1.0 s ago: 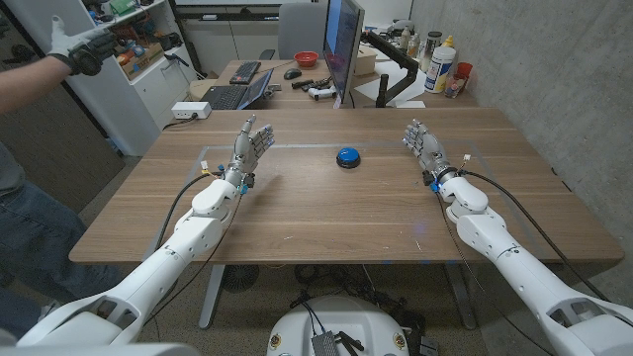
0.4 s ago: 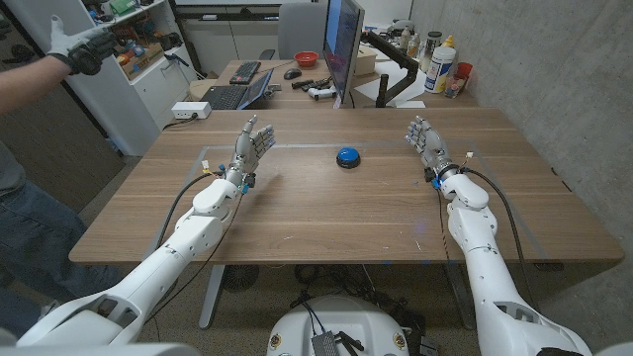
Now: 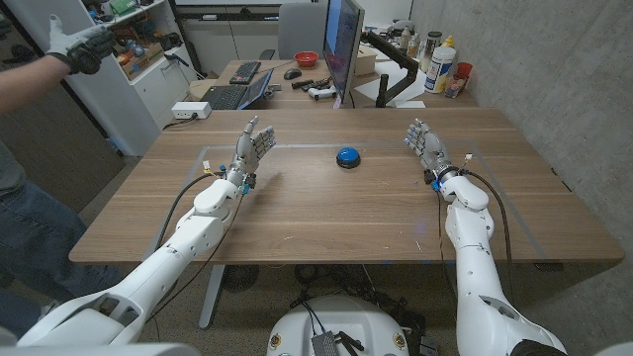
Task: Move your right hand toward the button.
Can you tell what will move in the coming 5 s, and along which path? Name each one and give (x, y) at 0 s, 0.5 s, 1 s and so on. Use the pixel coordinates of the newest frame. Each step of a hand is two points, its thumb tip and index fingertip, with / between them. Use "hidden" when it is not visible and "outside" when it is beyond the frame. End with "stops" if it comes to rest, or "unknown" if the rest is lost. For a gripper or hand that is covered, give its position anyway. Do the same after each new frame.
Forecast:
right robot hand: (416, 120)/(410, 126) (415, 120)/(410, 126) (415, 121)/(411, 127) (411, 120)/(408, 127) (402, 119)/(401, 125) (394, 118)/(395, 125) (386, 118)/(389, 125) (378, 119)/(383, 124) (372, 122)/(378, 124) (367, 126)/(375, 123) (364, 130)/(373, 124)
gloved human hand: (52, 15)/(109, 23) (49, 14)/(102, 21) (46, 13)/(97, 19) (36, 12)/(86, 14) (23, 12)/(71, 8) (14, 13)/(61, 5) (6, 14)/(51, 2) (1, 17)/(39, 0) (2, 22)/(27, 0) (0, 24)/(19, 0) outside

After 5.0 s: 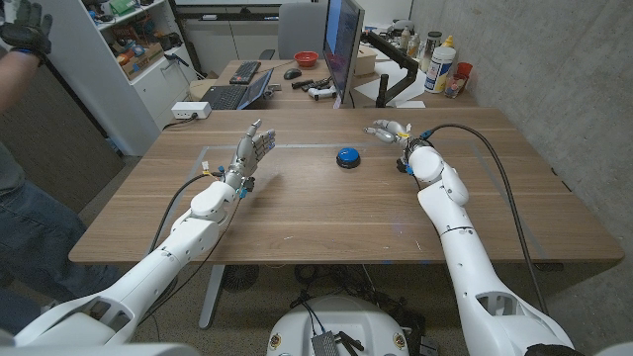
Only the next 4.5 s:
right robot hand: (364, 130)/(373, 124) (359, 131)/(369, 123) (350, 133)/(360, 123) (343, 135)/(353, 125) (338, 138)/(348, 126) (335, 142)/(346, 129) (333, 145)/(343, 131) (330, 148)/(341, 134) (328, 150)/(339, 136) (325, 152)/(337, 138)

